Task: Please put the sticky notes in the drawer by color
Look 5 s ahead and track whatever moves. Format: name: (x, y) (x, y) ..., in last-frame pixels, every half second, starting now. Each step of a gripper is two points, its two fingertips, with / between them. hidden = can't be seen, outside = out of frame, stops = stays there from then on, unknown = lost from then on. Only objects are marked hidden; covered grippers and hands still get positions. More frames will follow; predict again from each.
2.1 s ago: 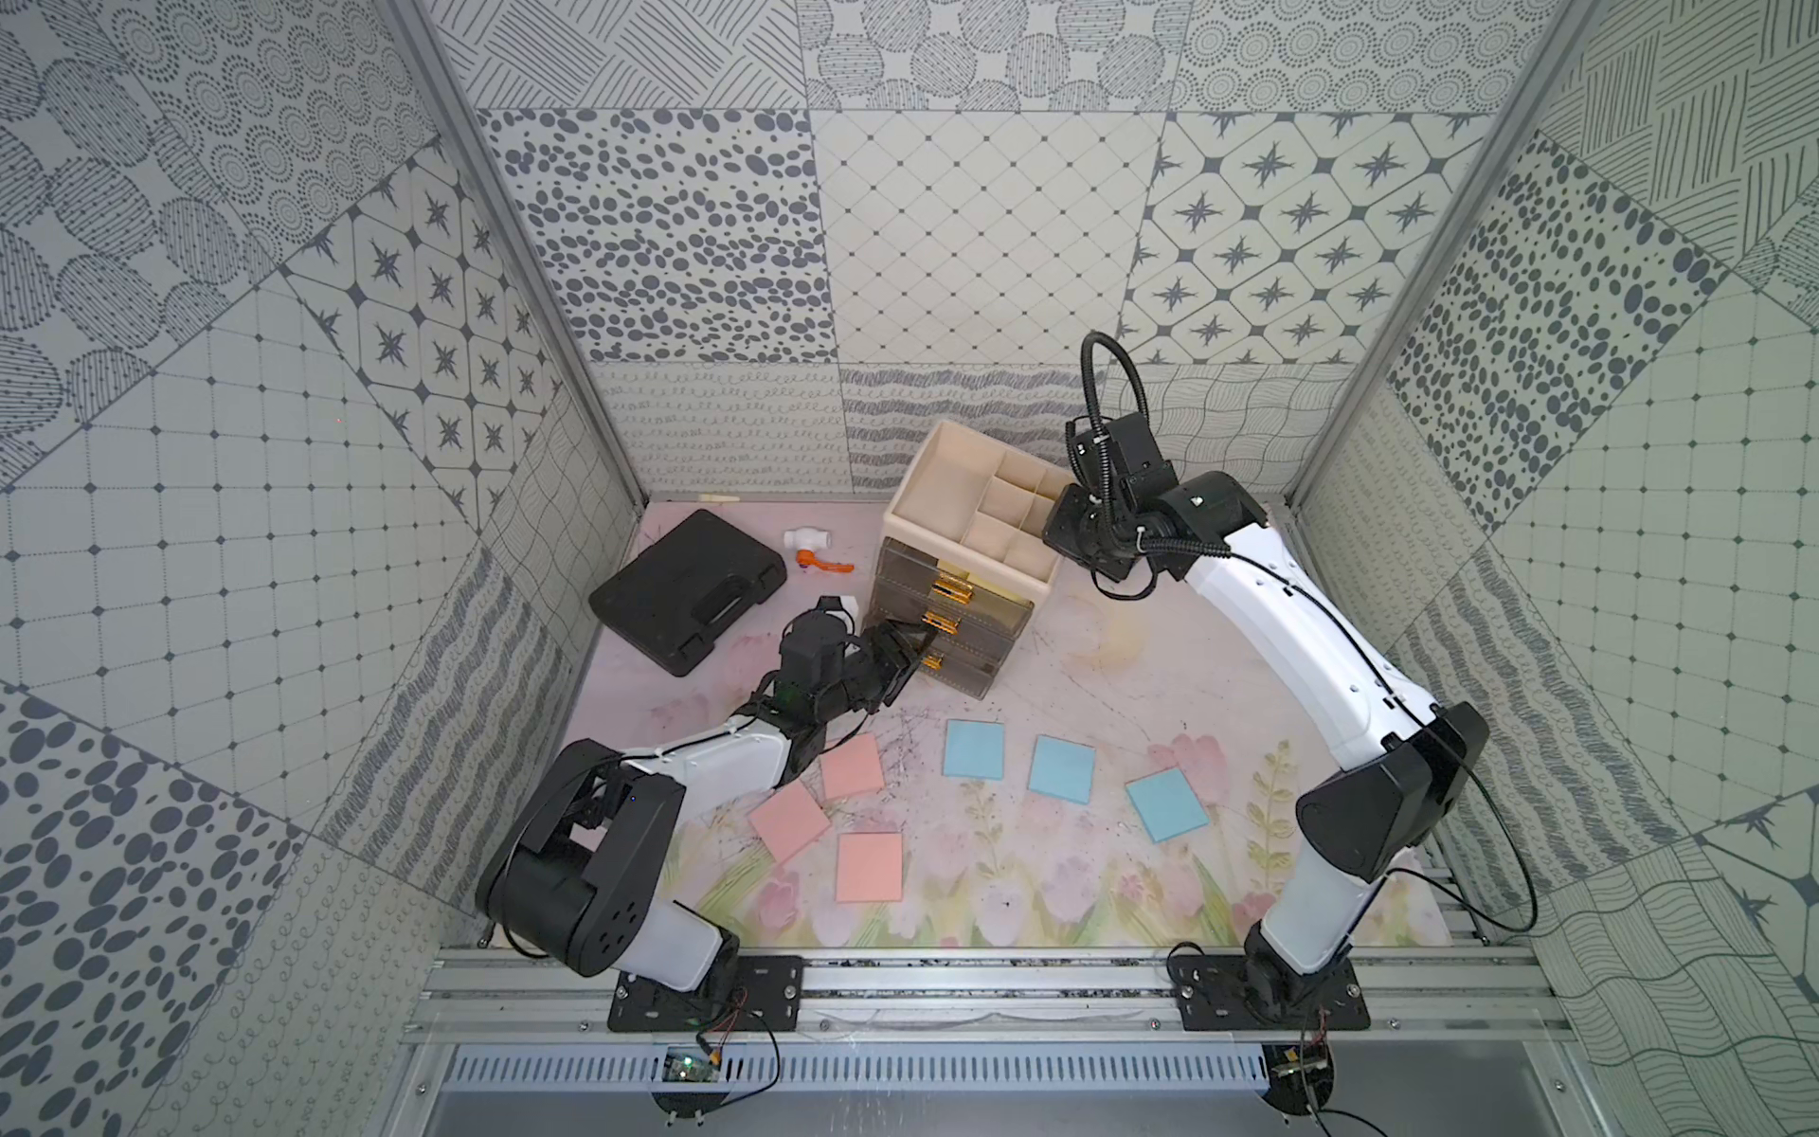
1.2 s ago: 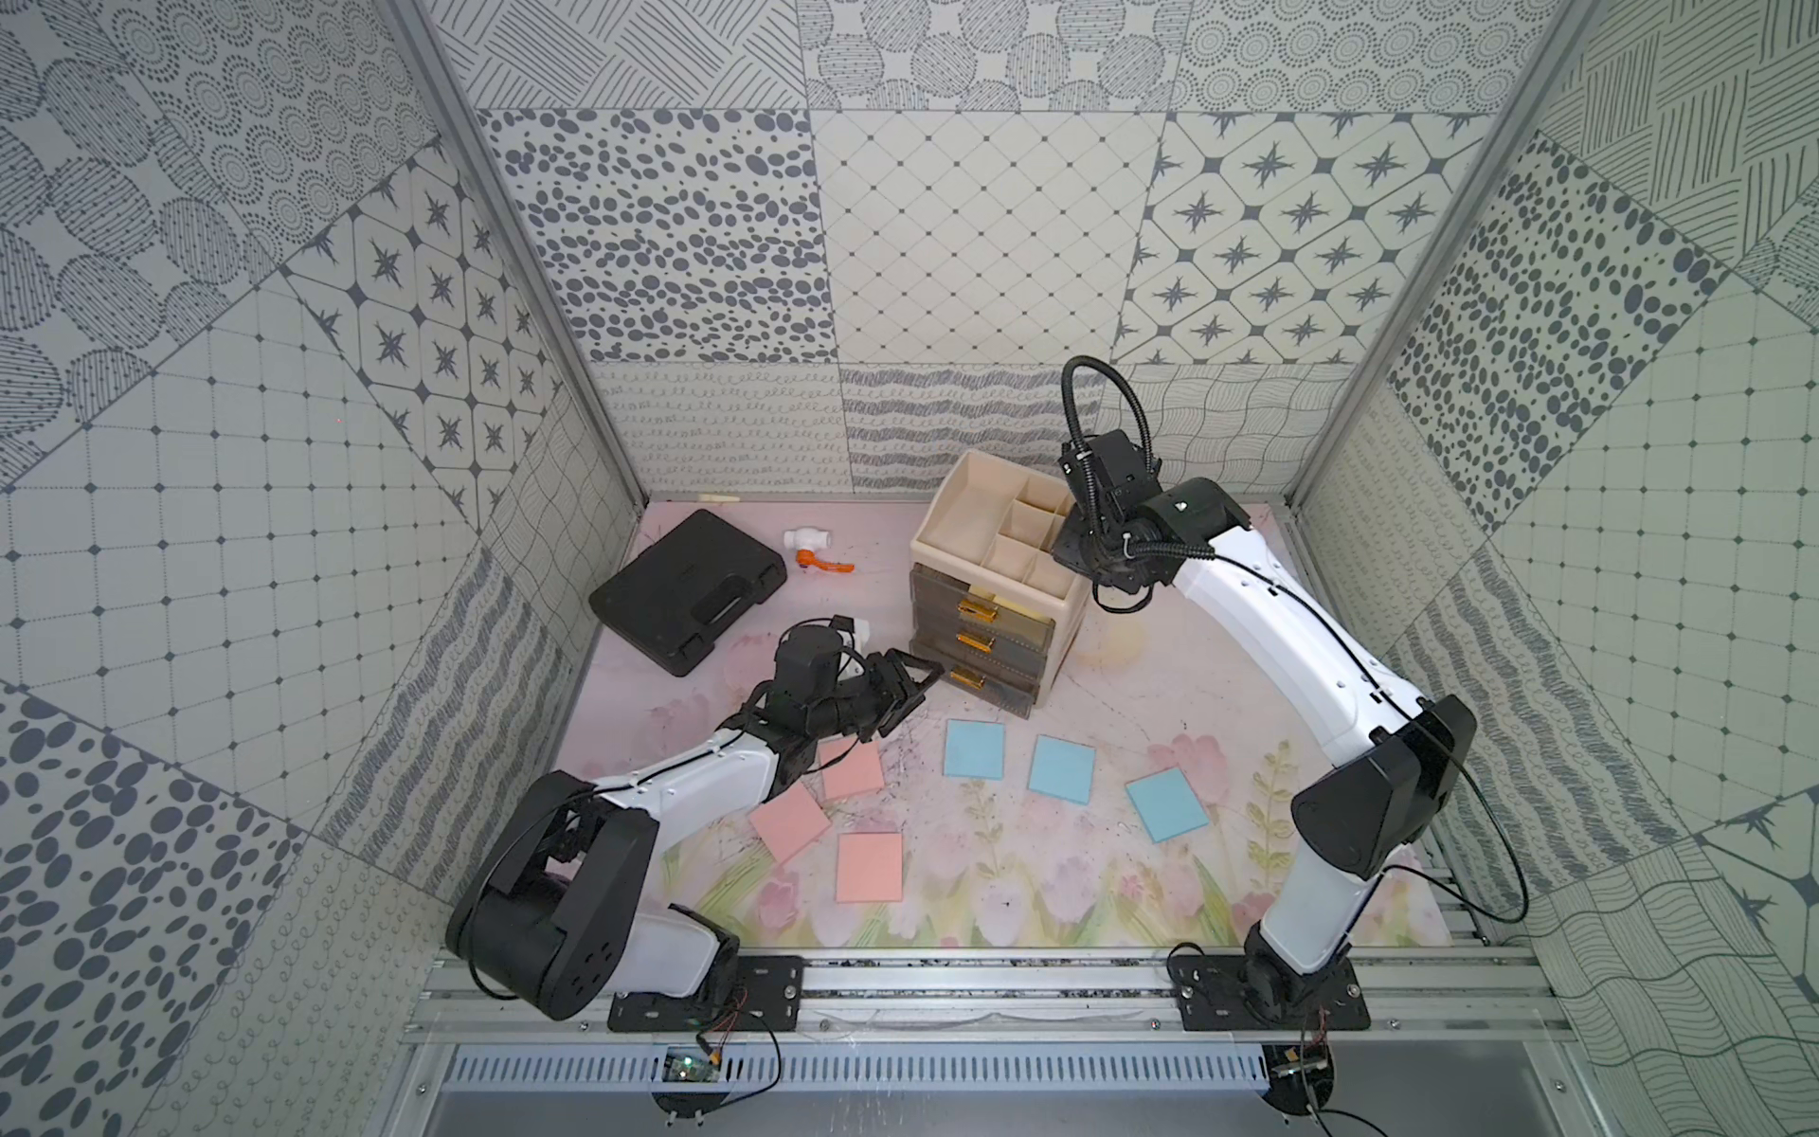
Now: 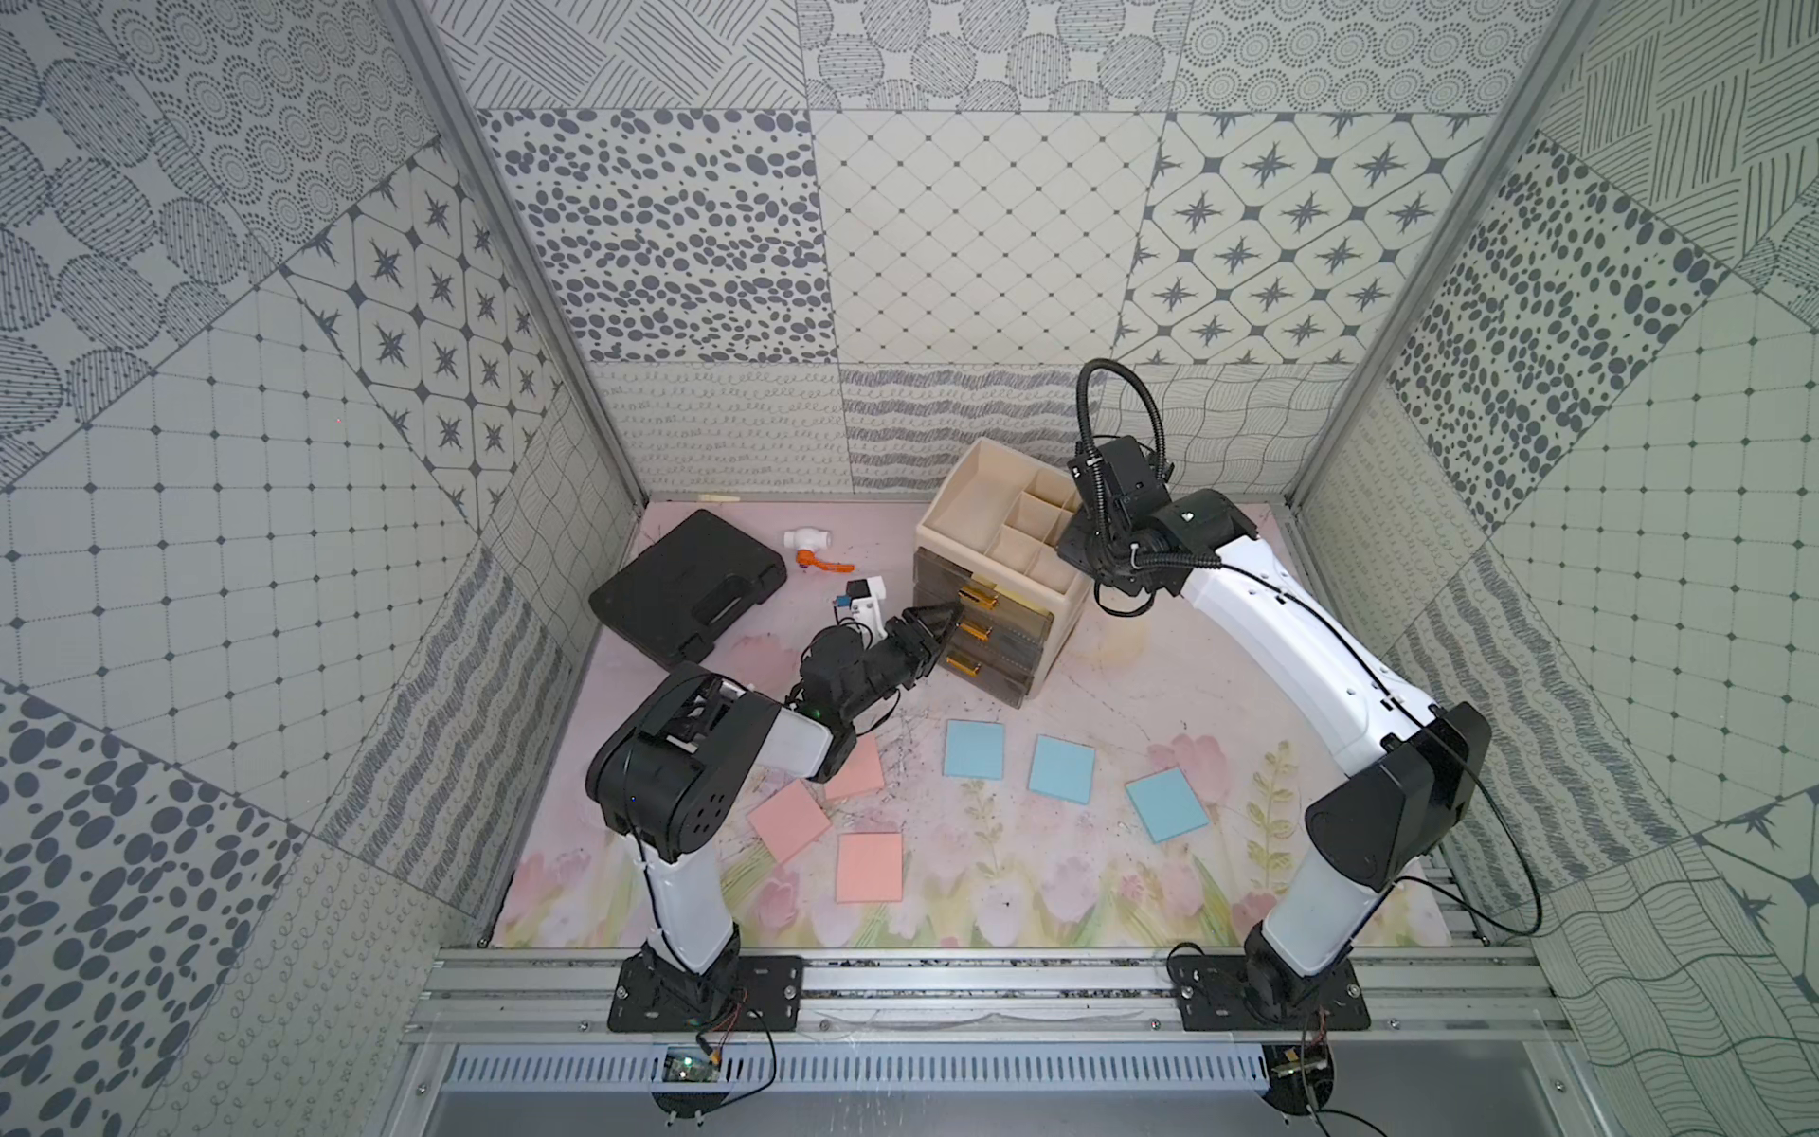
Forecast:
robot's left gripper: (955, 624)/(962, 608) (960, 619)/(965, 606) (958, 638)/(964, 625) (962, 628)/(968, 615) (969, 617)/(974, 609) (972, 617)/(975, 611) (968, 613)/(971, 609) (968, 616)/(970, 611) (963, 628)/(966, 622) (966, 634)/(969, 629) (959, 653)/(961, 648)

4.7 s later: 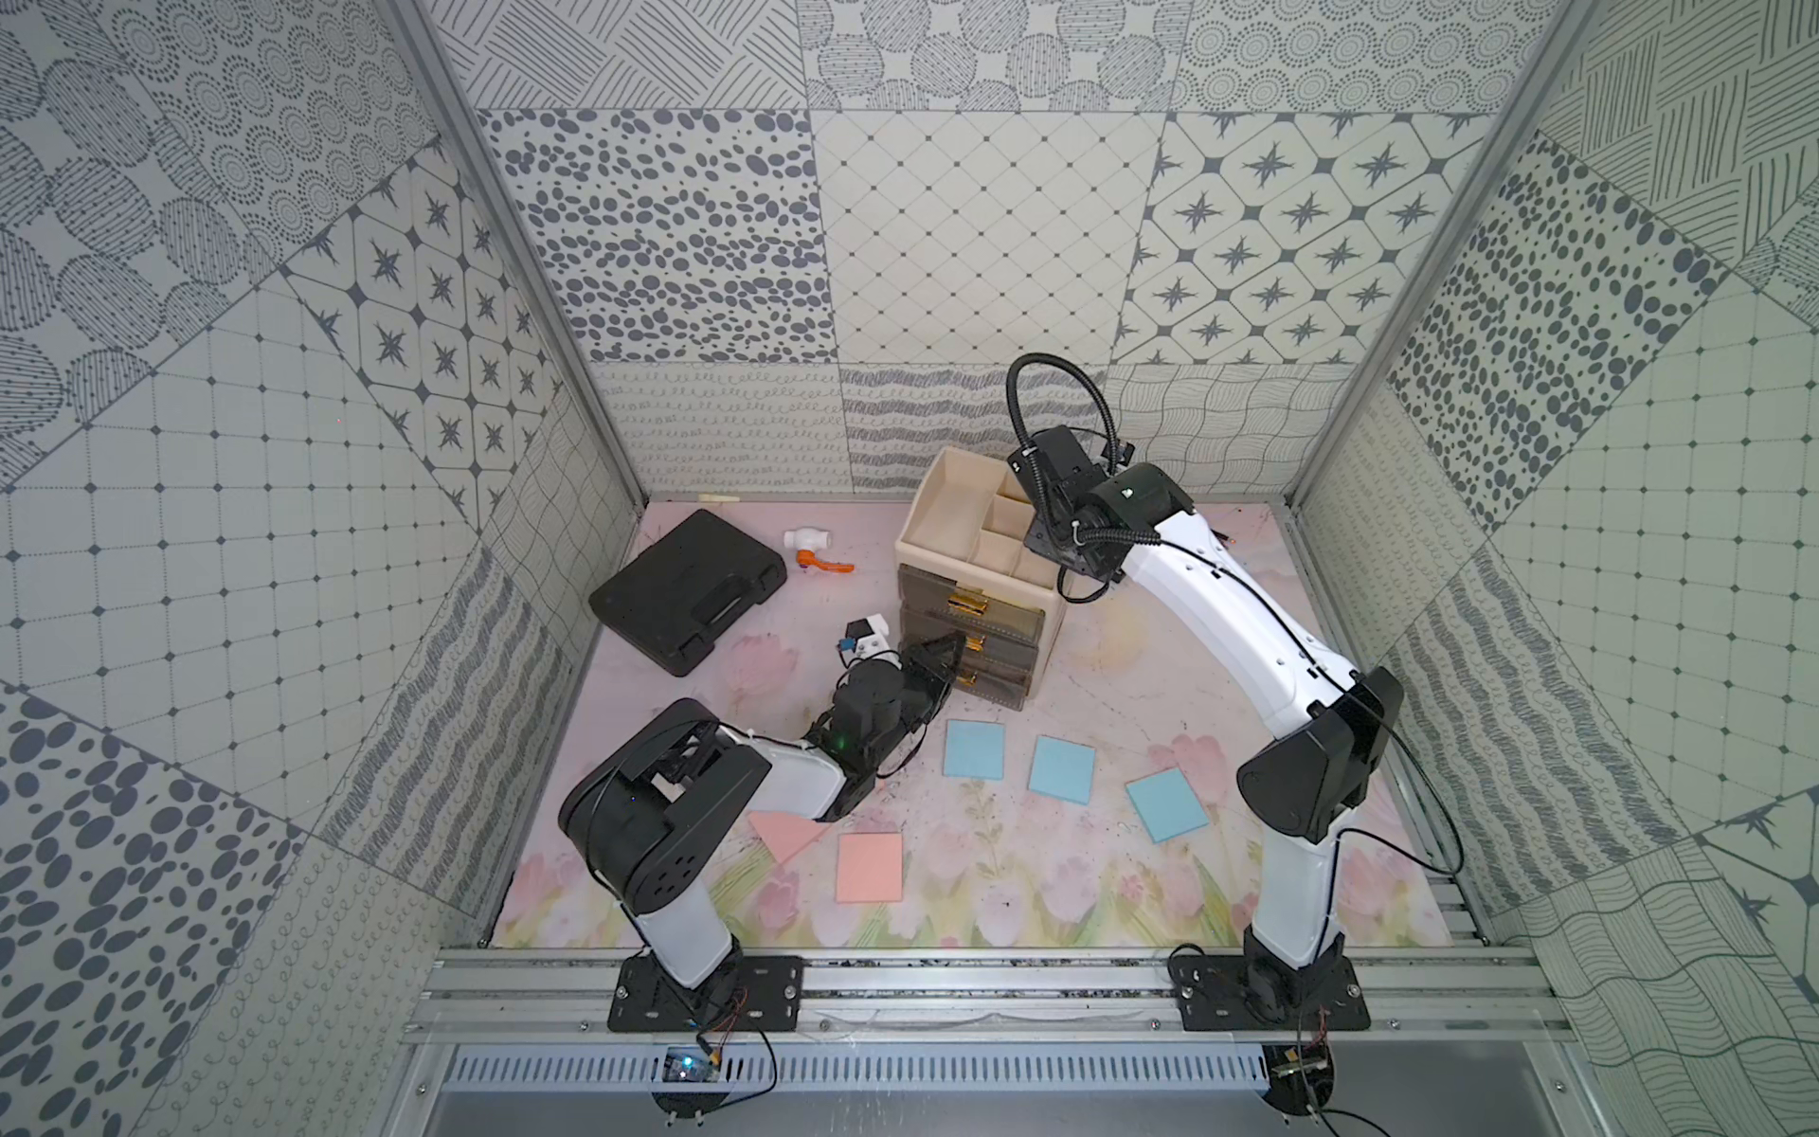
beige drawer organizer: (981, 577) (979, 573) (978, 569) (978, 566) (978, 562) (978, 557) (1001, 546) (1026, 540) (1046, 534) stops
translucent grey drawer with orange handle: (972, 651) (967, 648) (961, 645) (958, 651) (955, 652) (952, 654) (963, 637) (984, 626) (1000, 617) stops
robot's left gripper: (963, 647)/(965, 641) (953, 657)/(956, 652) (948, 669)/(950, 664) (944, 683)/(946, 678) (945, 693)/(947, 688) (941, 694)/(945, 687) (936, 716)/(954, 693) (926, 681)/(965, 655) (866, 739)/(931, 722) (814, 786)/(887, 774) (816, 778)/(886, 765)
robot's right gripper: (1069, 538)/(1077, 542) (1066, 535)/(1075, 539) (1068, 528)/(1076, 532) (1068, 524)/(1076, 528) (1062, 514)/(1070, 518) (1066, 509)/(1074, 514) (1096, 493)/(1104, 497) (1118, 492)/(1130, 500) (1111, 444)/(1173, 485) (1159, 502)/(1224, 544) (1131, 530)/(1201, 562)

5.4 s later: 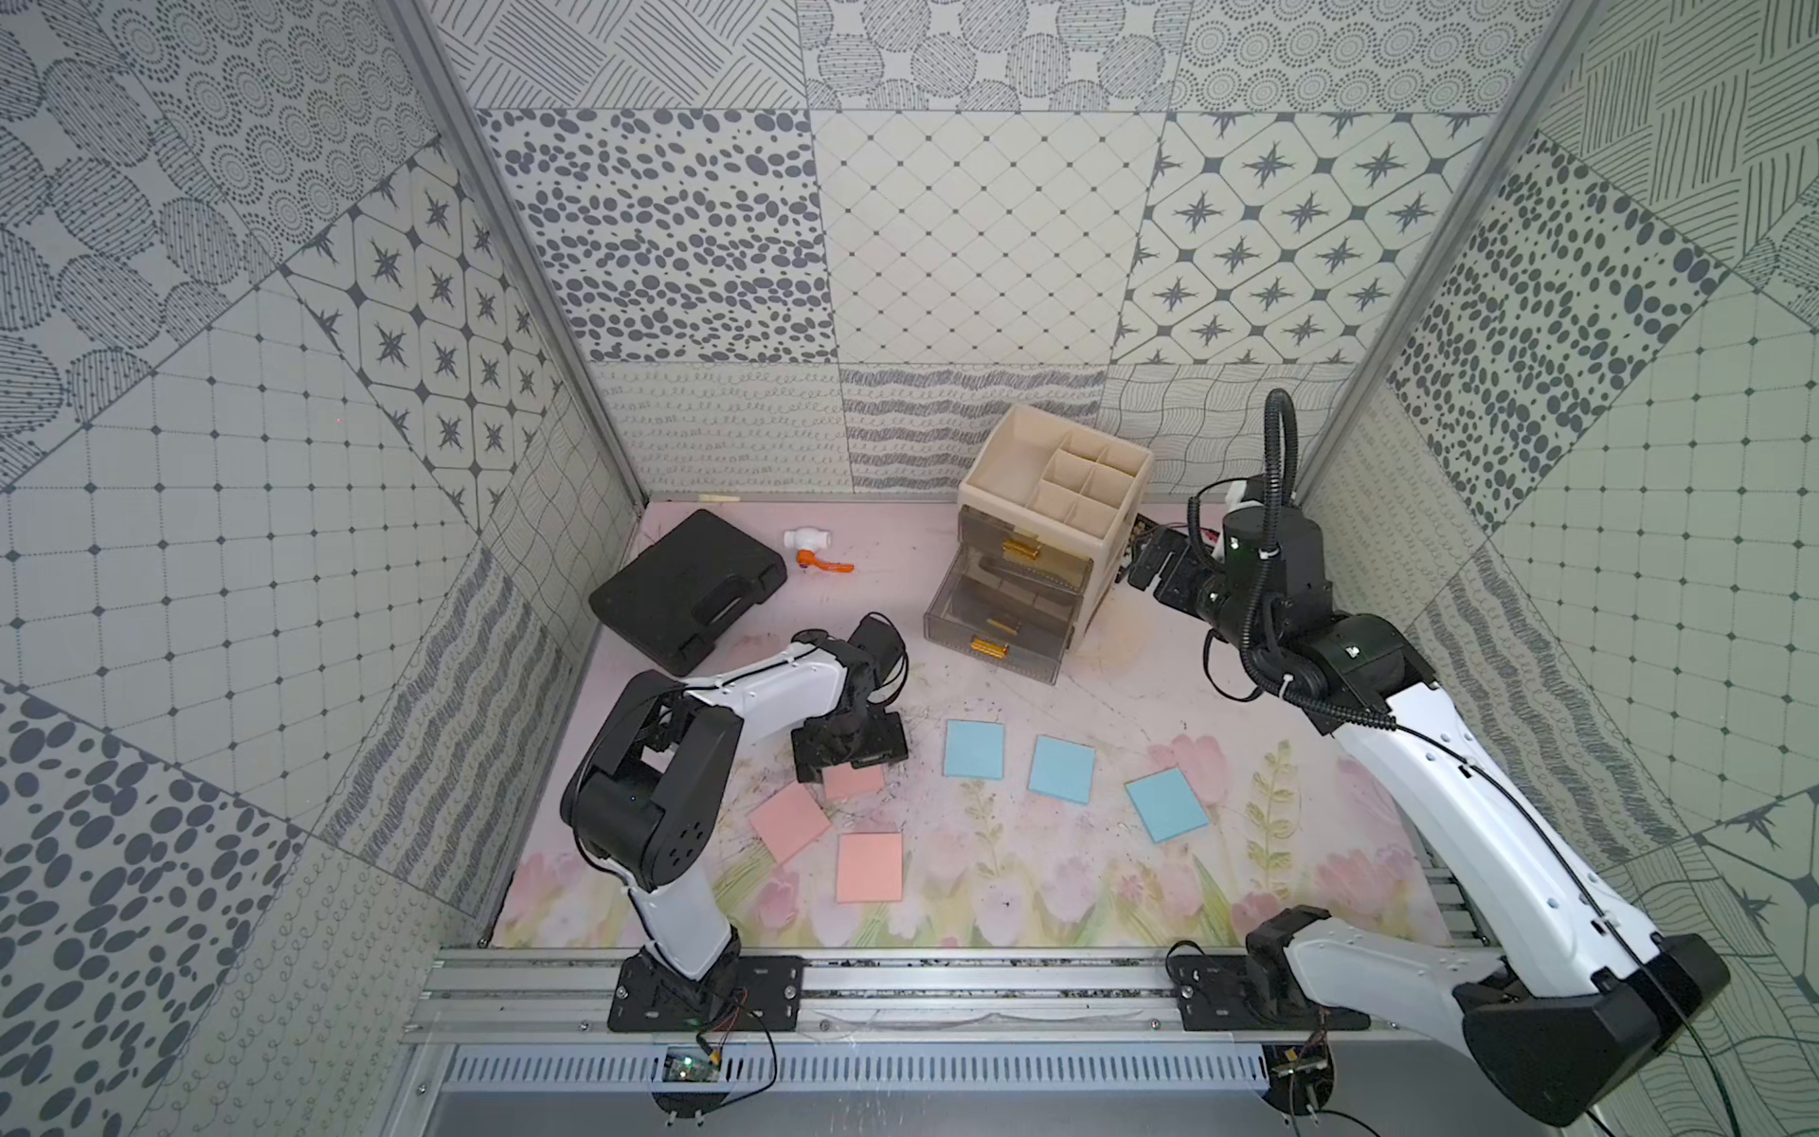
pink sticky note pad: (850, 767) (852, 763) (864, 735) (919, 630) (978, 583) (999, 582) (1007, 599) stops
robot's left gripper: (822, 779)/(888, 764) (829, 778)/(878, 766) (835, 750)/(884, 737) (887, 627)/(935, 611) (956, 574)/(1002, 559) (977, 581)/(1022, 568) (975, 583)/(1033, 566) (949, 587)/(1014, 570) (807, 723)/(884, 706) (755, 843)/(829, 805) (761, 858)/(824, 806)
robot's right gripper: (1135, 541)/(1206, 571) (1136, 542)/(1207, 572) (1137, 545)/(1207, 576) (1140, 544)/(1210, 575) (1156, 540)/(1228, 572) (1163, 546)/(1235, 578) (1166, 549)/(1238, 582) (1167, 550)/(1239, 583) (1139, 557)/(1214, 578) (1110, 572)/(1186, 587) (1095, 579)/(1170, 591)

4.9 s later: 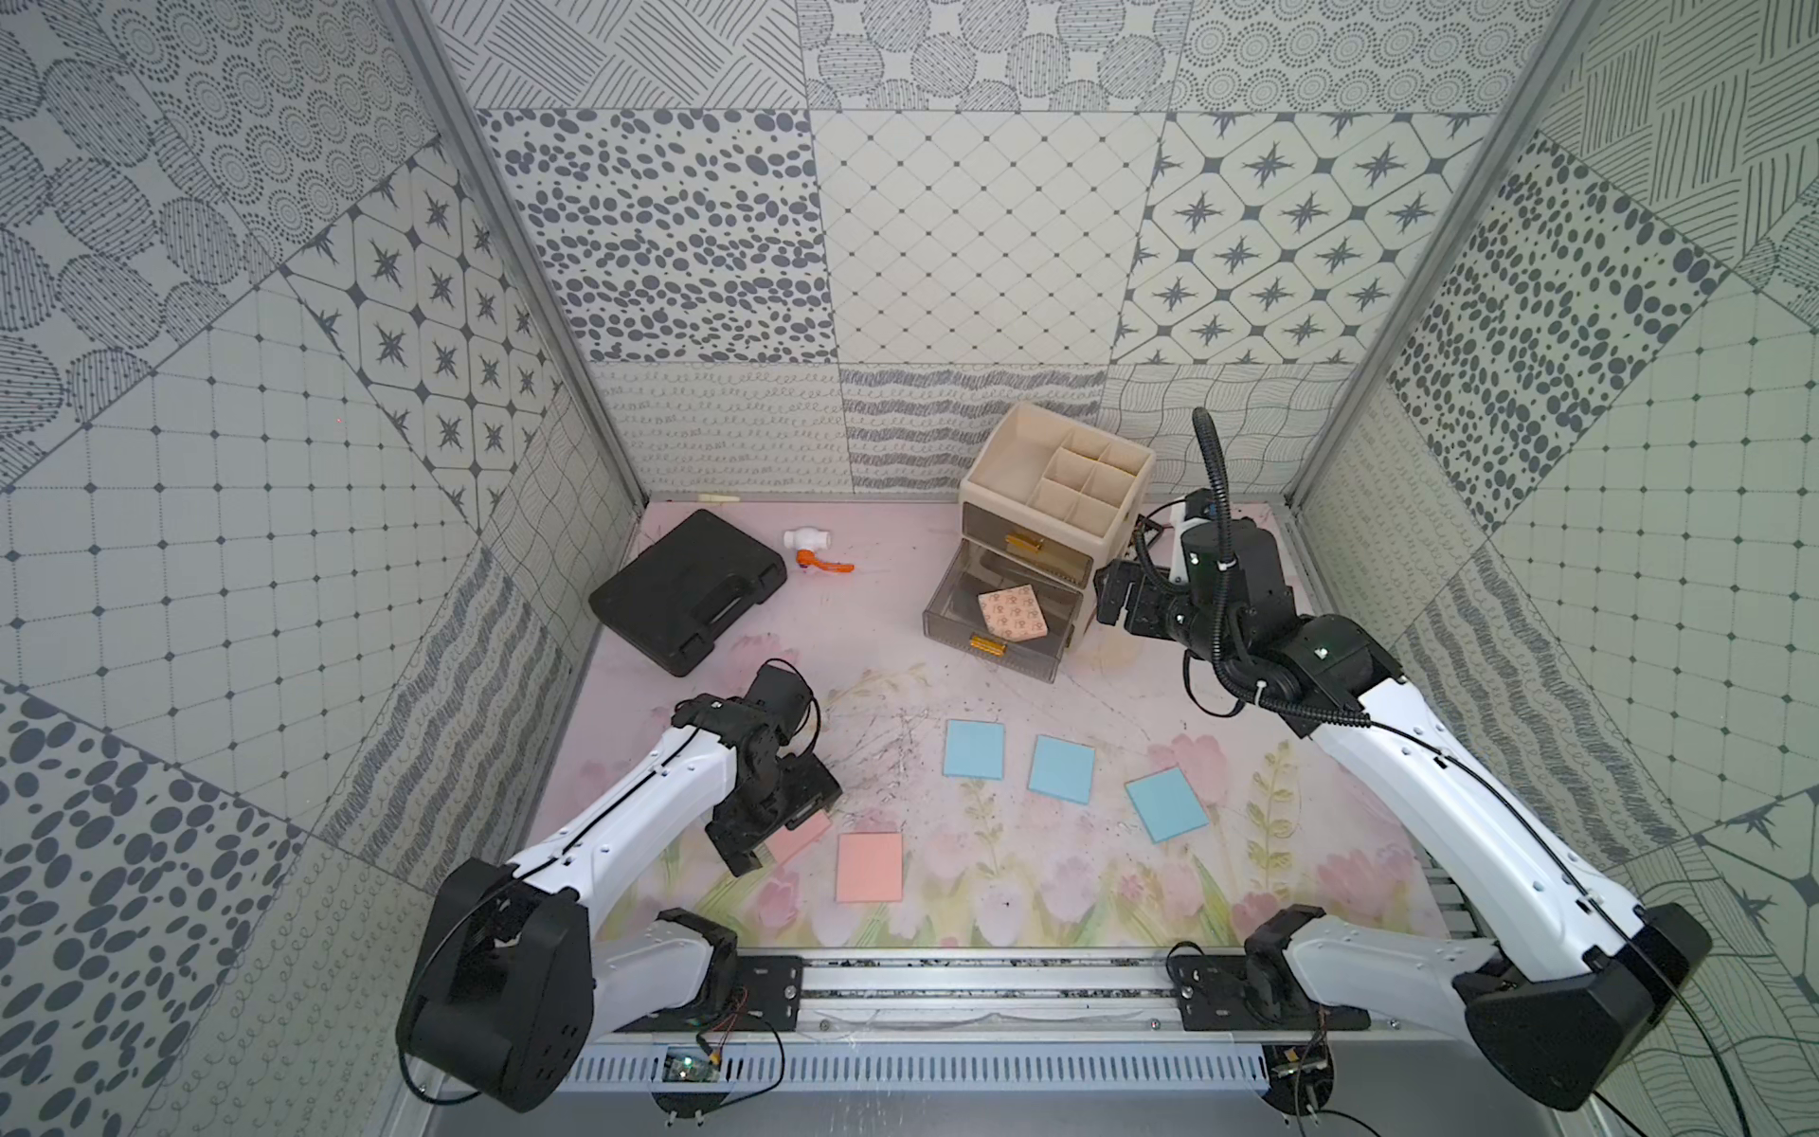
pink sticky note pad: (787, 821) (787, 821) (787, 821) (785, 824) (787, 799) (845, 698) (924, 606) (986, 573) (1005, 580) (1006, 593) (1008, 600)
robot's left gripper: (759, 862)/(824, 810) (761, 852)/(821, 800) (762, 855)/(823, 806) (763, 855)/(813, 817) (766, 829)/(812, 793) (811, 723)/(858, 691) (901, 615)/(947, 588) (969, 576)/(1012, 551) (987, 580)/(1031, 556) (984, 601)/(1033, 576) (980, 582)/(1038, 554)
robot's right gripper: (1096, 577)/(1171, 589) (1094, 584)/(1169, 596) (1092, 585)/(1167, 597) (1092, 585)/(1166, 598) (1092, 590)/(1166, 604) (1104, 585)/(1179, 600) (1116, 588)/(1193, 602) (1125, 590)/(1203, 605) stops

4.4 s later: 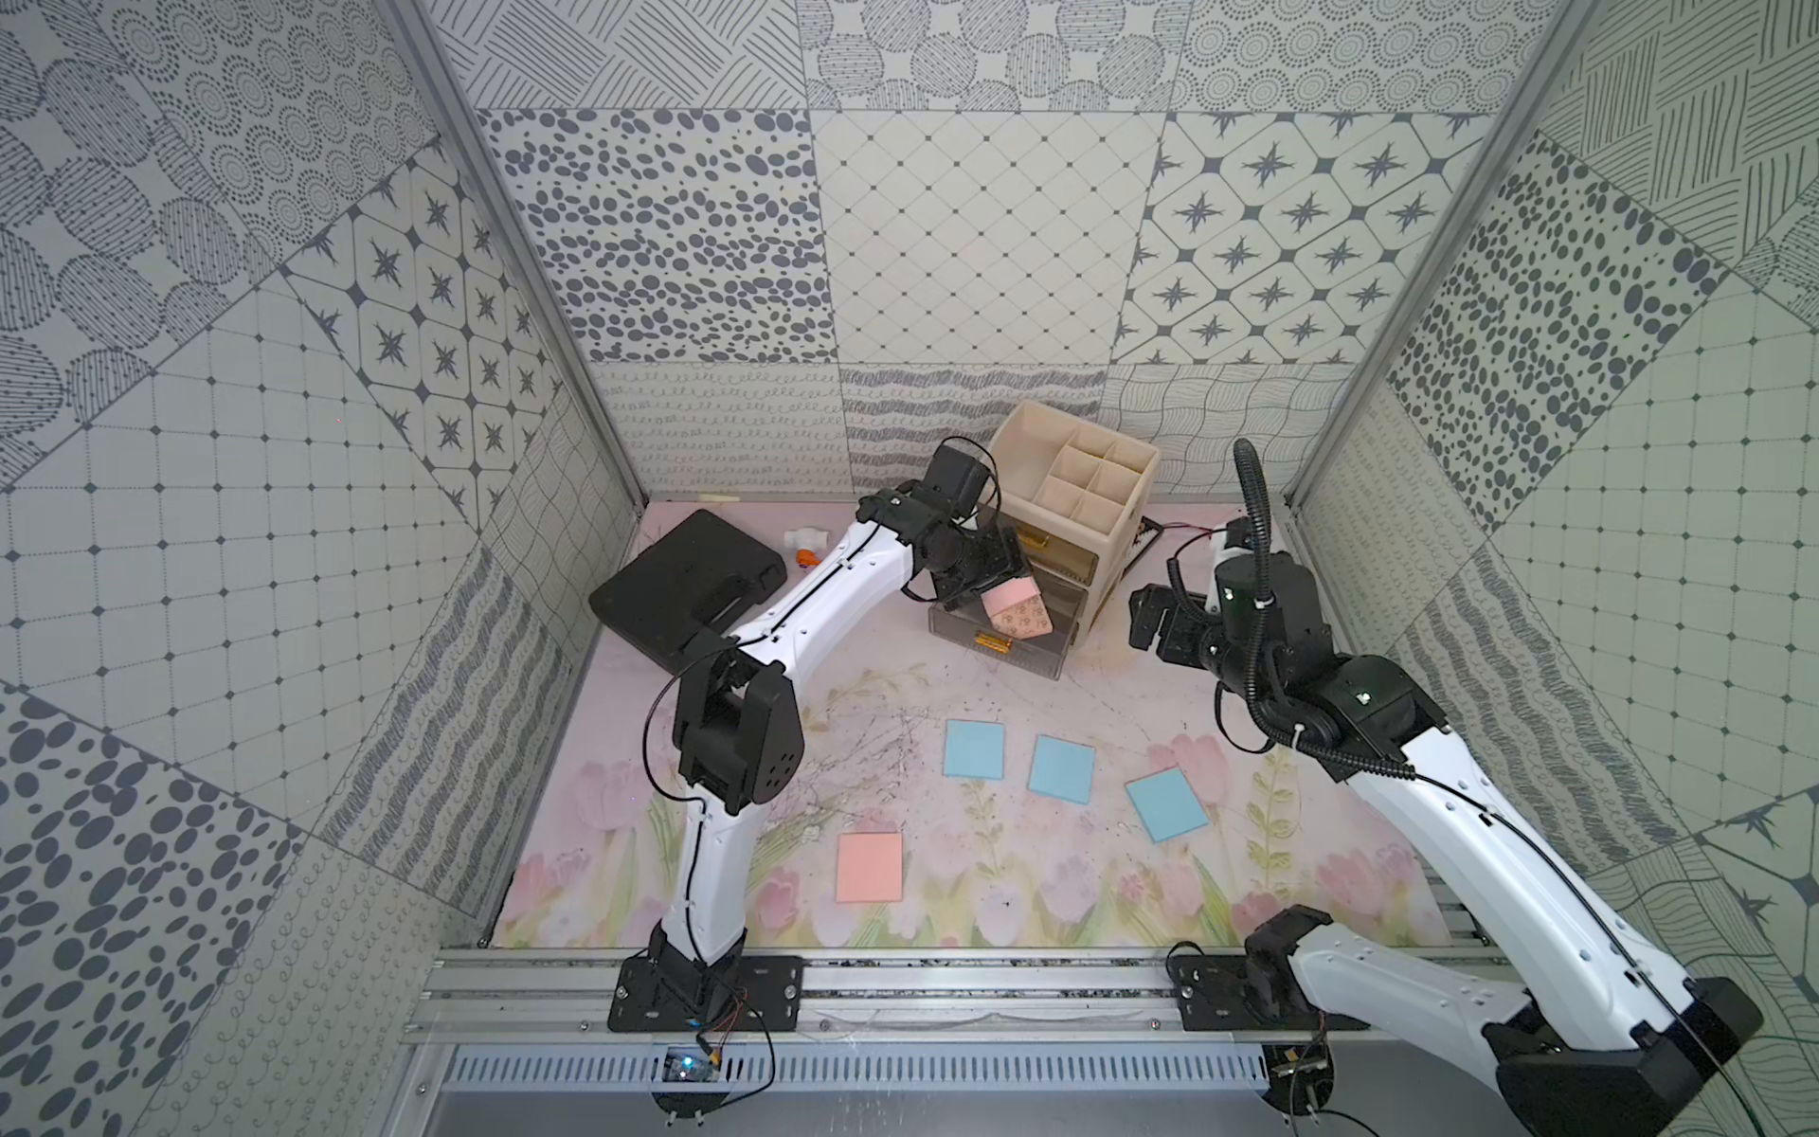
pink sticky note pad: (870, 867) (870, 867) (870, 867) (870, 867) (870, 867) (870, 867) (871, 868) (872, 869) (890, 843) (932, 760) (1007, 757)
robot's left gripper: (986, 596)/(1032, 572) (983, 587)/(1039, 559) (905, 654)/(976, 638) (838, 778)/(915, 772) (816, 846)/(895, 845) (820, 877)/(898, 873) (836, 879)/(913, 873) (840, 879)/(906, 873) (857, 852)/(920, 845) (905, 764)/(970, 754) (969, 612)/(1032, 598)

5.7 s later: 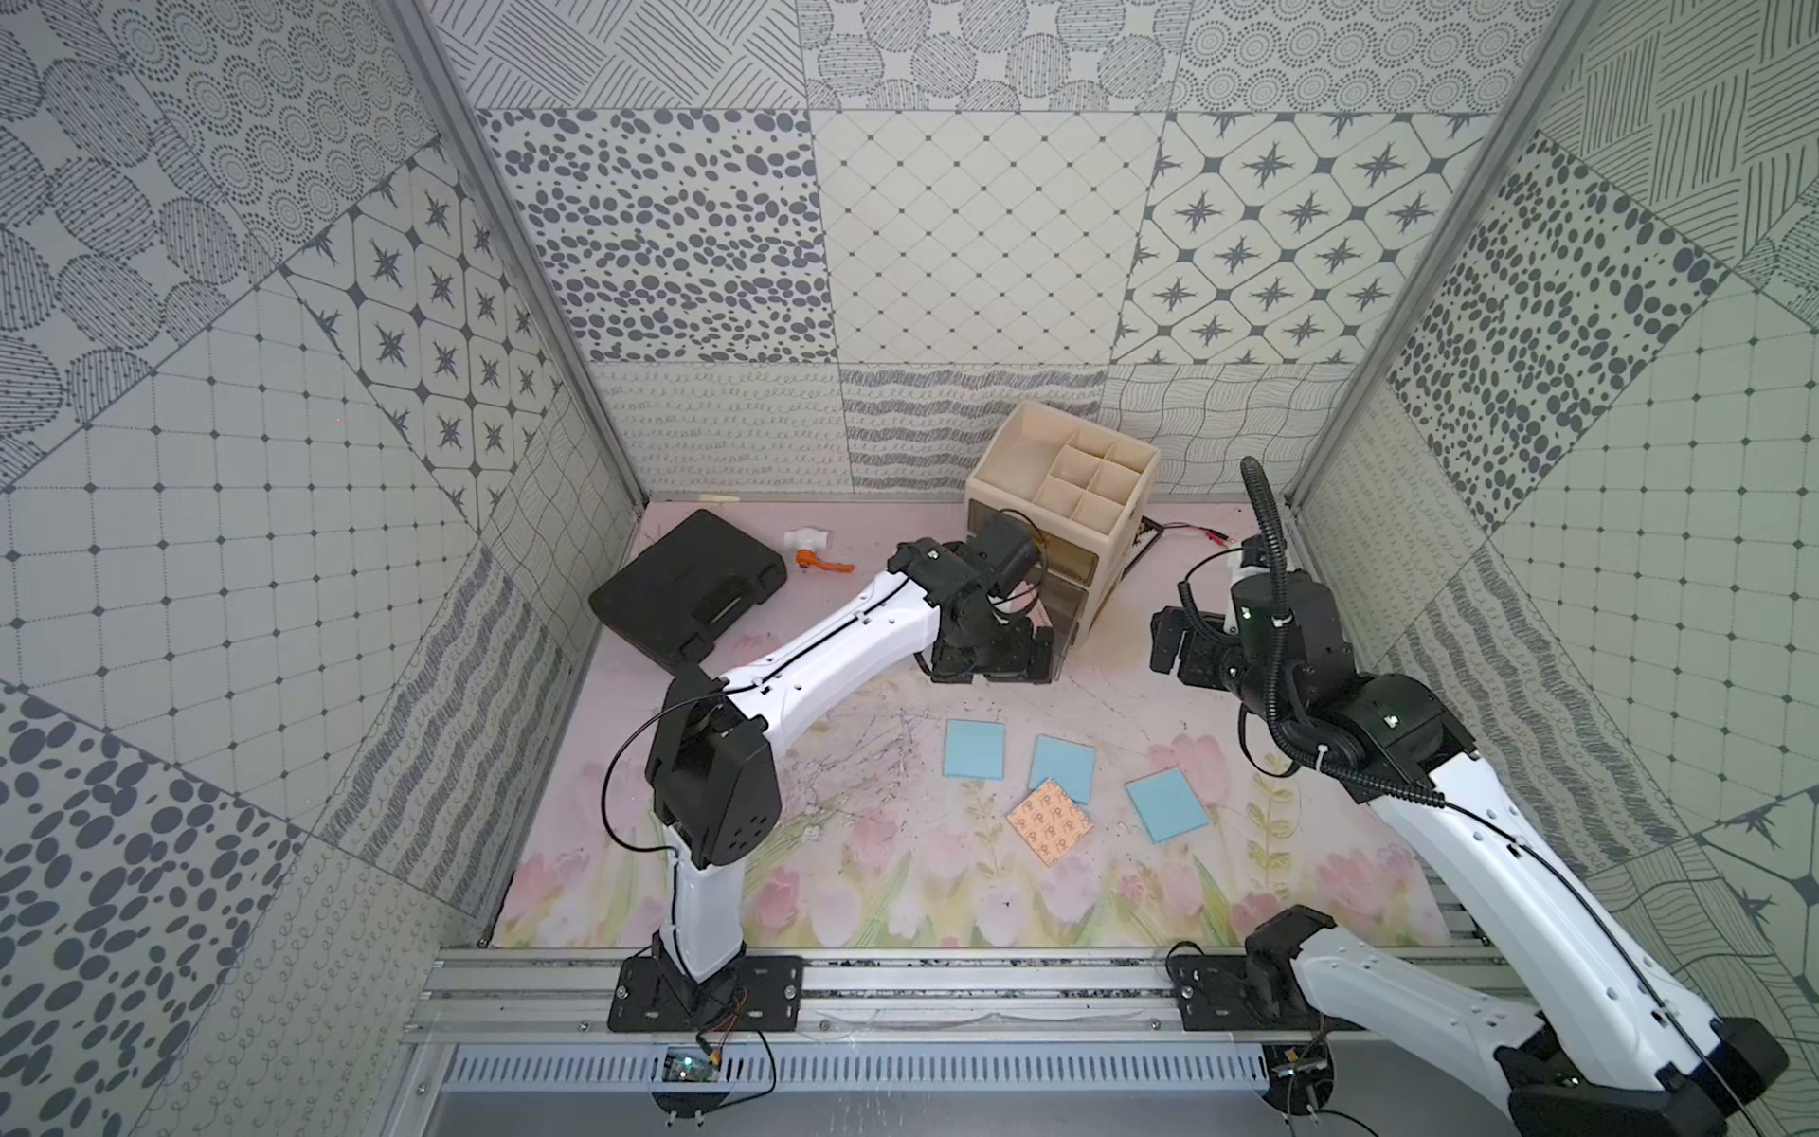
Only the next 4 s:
robot's left gripper: (974, 678)/(1047, 678) (989, 787)/(1060, 819) (1015, 788)/(1069, 841) (1028, 791)/(1075, 849) (1026, 785)/(1070, 839) (1026, 770)/(1071, 821) (1018, 771)/(1069, 828) (1009, 785)/(1058, 837) (1014, 786)/(1058, 830)

